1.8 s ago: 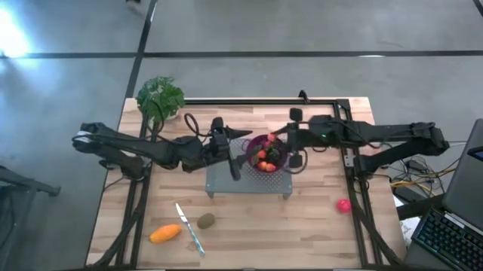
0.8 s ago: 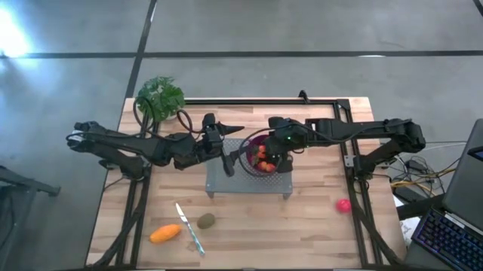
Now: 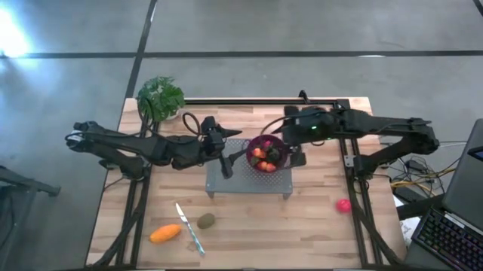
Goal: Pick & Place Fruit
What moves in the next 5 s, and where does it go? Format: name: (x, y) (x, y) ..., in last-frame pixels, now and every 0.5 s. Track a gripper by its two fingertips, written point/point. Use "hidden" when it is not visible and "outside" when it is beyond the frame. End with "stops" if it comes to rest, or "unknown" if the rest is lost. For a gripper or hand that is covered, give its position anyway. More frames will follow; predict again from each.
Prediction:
robot's left gripper: (239, 129)/(246, 146) (220, 125)/(229, 139) (189, 128)/(200, 139) (177, 137)/(186, 148) (187, 151)/(194, 160) (193, 152)/(199, 162) (197, 151)/(204, 163) (201, 152)/(207, 163) (206, 152)/(212, 163) stops
robot's right gripper: (272, 145)/(271, 135) (295, 125)/(296, 120) (304, 119)/(304, 119) stops

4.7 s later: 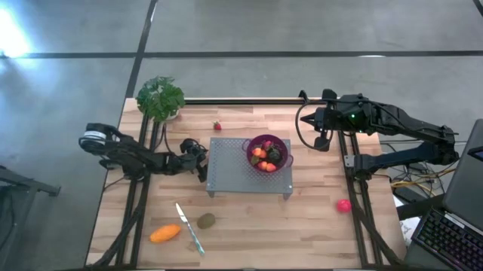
yellow-orange strawberry: hidden hidden hidden hidden hidden (186, 150) (195, 148) (218, 156) (241, 165) (266, 160) (278, 160)
robot's left gripper: (208, 150)/(214, 161) (208, 152)/(213, 160) (209, 153)/(212, 159) (206, 153)/(209, 159) (192, 152)/(196, 157) (185, 147)/(189, 152) (198, 144)/(201, 150) (218, 155)/(218, 163) (243, 159)/(245, 168) (267, 153)/(270, 162) (280, 153)/(281, 161)
robot's right gripper: (301, 119)/(301, 119) (300, 121)/(300, 121) (300, 123)/(300, 123) (300, 123)/(300, 123) (300, 123)/(300, 123) (300, 128)/(300, 128) (287, 138)/(287, 138) (285, 165)/(285, 165) (280, 166)/(280, 159) (280, 168)/(279, 156) (279, 168)/(279, 155)

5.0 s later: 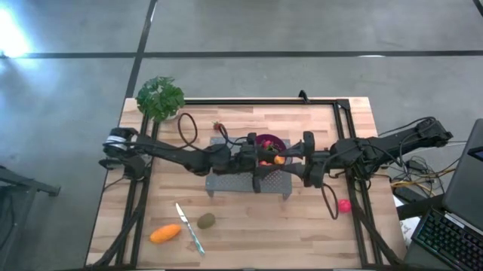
yellow-orange strawberry: (278, 160) (279, 160) (279, 160) (279, 160) (280, 161) (278, 148) (275, 143) (271, 147) (267, 152) (264, 156) (262, 157)
robot's left gripper: (280, 153)/(281, 161) (281, 153)/(282, 161) (281, 154)/(282, 163) (281, 154)/(282, 162) (278, 151)/(279, 169) (247, 126)/(256, 143) (242, 125)/(251, 142) (239, 124)/(248, 141) (239, 124)/(248, 141) (239, 124)/(248, 141) (234, 124)/(243, 140)
robot's right gripper: (279, 168)/(279, 155) (277, 166)/(277, 157) (275, 165)/(274, 159) (275, 164)/(275, 159) (275, 164)/(275, 158) (274, 141)/(274, 133) (269, 149)/(268, 142) (265, 156)/(264, 150) (265, 158)/(264, 150) (267, 156)/(266, 145) (288, 141)/(287, 130)

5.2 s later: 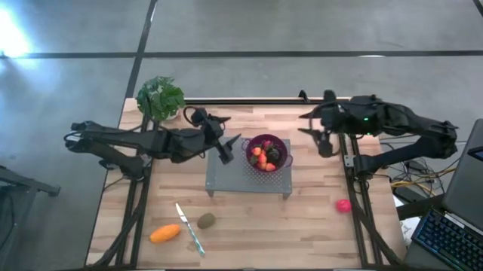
robot's left gripper: (228, 116)/(239, 131) (204, 90)/(218, 95) (209, 101)/(222, 105) (209, 116)/(221, 119) (210, 119)/(222, 123) (210, 122)/(221, 125) (211, 124)/(222, 128) (210, 124)/(221, 128) (212, 125)/(220, 127) (213, 124)/(219, 127) (210, 123)/(217, 125)
robot's right gripper: (298, 130)/(299, 119) (309, 119)/(312, 107) (310, 118)/(313, 106) (310, 118)/(313, 107) (310, 120)/(313, 107) (311, 122)/(314, 108) stops

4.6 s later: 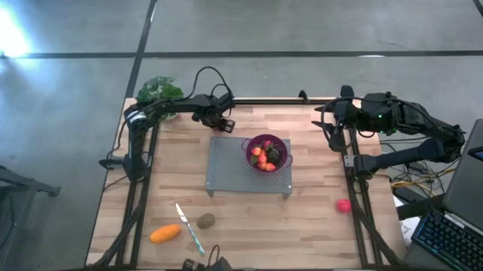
red strawberry: (217, 126) hidden hidden (207, 112) (221, 124) (235, 145) (251, 155) (270, 162) (282, 162) stops
robot's left gripper: (213, 124)/(219, 126) (210, 121)/(217, 123) (210, 104)/(217, 106) (205, 101)/(212, 104) (219, 119)/(225, 126) (244, 142)/(247, 151) (246, 149)/(247, 157) (271, 156)/(272, 165) (285, 156)/(286, 165) stops
robot's right gripper: (312, 121)/(315, 111) (312, 121)/(314, 111) (312, 122)/(315, 110) (312, 121)/(314, 112) (306, 136)/(305, 129) (296, 160)/(295, 157) (280, 163)/(280, 159) stops

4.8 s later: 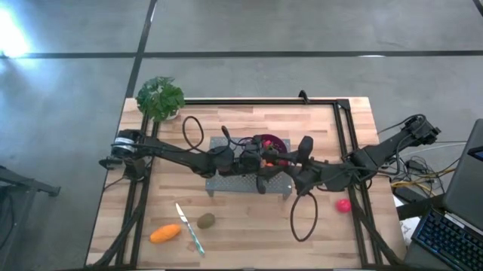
robot's left gripper: (284, 154)/(286, 163) (285, 157)/(286, 168) (285, 155)/(287, 173) (281, 151)/(284, 169) (242, 128)/(251, 145) (228, 124)/(239, 140) (229, 124)/(239, 140) (228, 125)/(238, 141) (223, 115)/(235, 129) (205, 97)/(217, 98) (209, 116)/(221, 116)
robot's right gripper: (278, 164)/(278, 156) (278, 164)/(278, 157) (278, 164)/(278, 156) (278, 164)/(278, 157) (277, 161)/(278, 153) (273, 156)/(272, 148) (275, 154)/(275, 147) (275, 149)/(275, 147) (284, 131)/(284, 131) (290, 116)/(290, 116) (291, 117)/(291, 117)

